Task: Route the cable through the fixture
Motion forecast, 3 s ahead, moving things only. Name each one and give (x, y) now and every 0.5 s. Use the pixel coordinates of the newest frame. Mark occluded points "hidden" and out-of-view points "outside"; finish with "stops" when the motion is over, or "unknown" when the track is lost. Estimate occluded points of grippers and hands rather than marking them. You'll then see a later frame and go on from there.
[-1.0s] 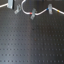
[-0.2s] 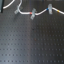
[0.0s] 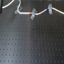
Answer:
white cable with colored bands: (28, 13) (29, 14) (29, 14) (29, 14) (29, 14) (29, 14) (29, 14)

